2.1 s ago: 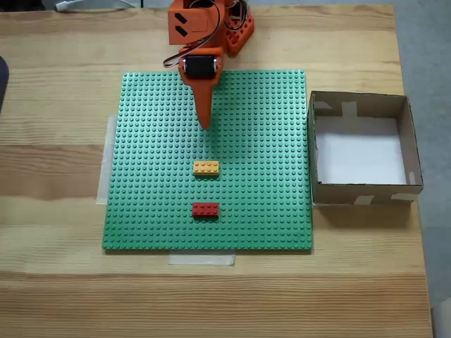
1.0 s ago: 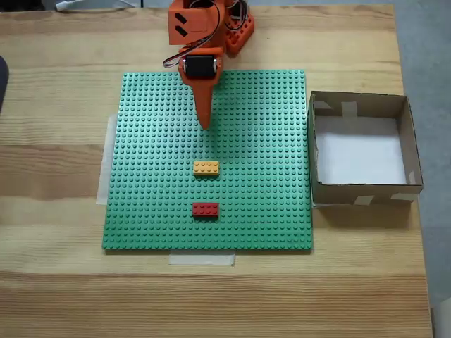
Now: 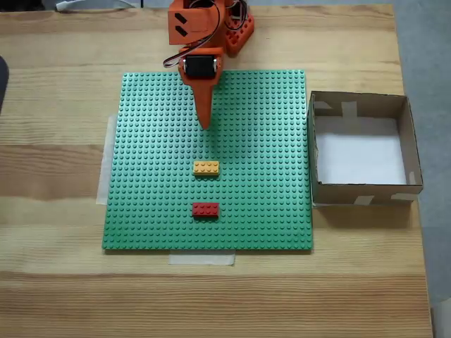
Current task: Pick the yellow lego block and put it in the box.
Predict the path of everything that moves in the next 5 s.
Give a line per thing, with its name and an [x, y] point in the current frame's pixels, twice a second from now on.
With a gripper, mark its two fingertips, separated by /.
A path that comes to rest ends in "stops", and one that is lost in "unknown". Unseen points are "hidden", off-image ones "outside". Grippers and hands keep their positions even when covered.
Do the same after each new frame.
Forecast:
orange robot gripper: [205, 125]/[204, 128] [205, 125]/[204, 128] [205, 125]/[204, 128] [204, 125]/[203, 128] [202, 124]/[202, 127] [205, 119]/[204, 122] [206, 115]/[205, 118] [203, 121]/[202, 125] [202, 129]/[201, 136] [202, 139]/[202, 156] [202, 145]/[202, 172]

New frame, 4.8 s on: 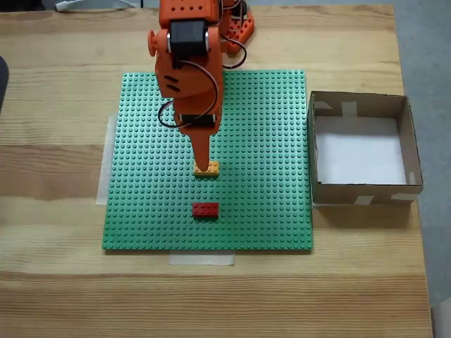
orange robot gripper: [203, 144]/[204, 170] [200, 148]/[200, 175] [198, 151]/[197, 180] [202, 157]/[202, 187] [201, 161]/[200, 193] [202, 161]/[202, 192] [203, 161]/[203, 187] [203, 161]/[203, 183] [203, 161]/[204, 180] [203, 161]/[204, 179] [203, 159]/[203, 176]

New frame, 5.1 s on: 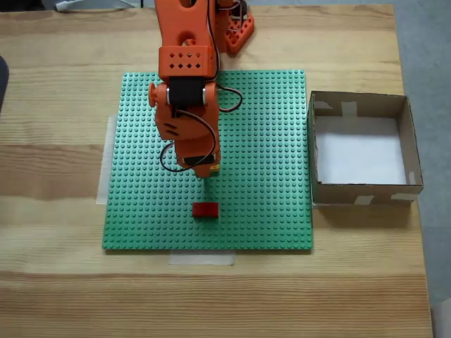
yellow lego block: [206, 165] [208, 162] [214, 154] [213, 134] [237, 125] [279, 119] [330, 109] [359, 112] [377, 118] [372, 133] [367, 147]
orange robot gripper: [203, 158]/[203, 176] [204, 156]/[205, 173] [211, 147]/[212, 163] [210, 128]/[212, 143] [235, 118]/[238, 132] [277, 113]/[283, 125] [324, 105]/[337, 114] [352, 108]/[367, 116] [369, 115]/[385, 123] [364, 129]/[381, 137] [360, 143]/[376, 152]

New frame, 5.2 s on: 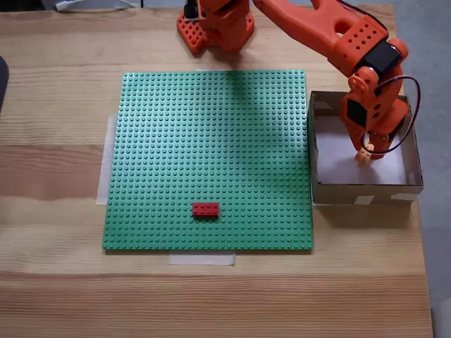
orange robot gripper: [358, 150]/[374, 159] [356, 151]/[372, 161] [359, 151]/[376, 162] [367, 145]/[384, 154] [357, 132]/[368, 137] [309, 118]/[312, 121] [238, 113]/[238, 115] [204, 109]/[203, 112] [200, 111]/[199, 114] [199, 123]/[199, 126] [203, 132]/[202, 135]

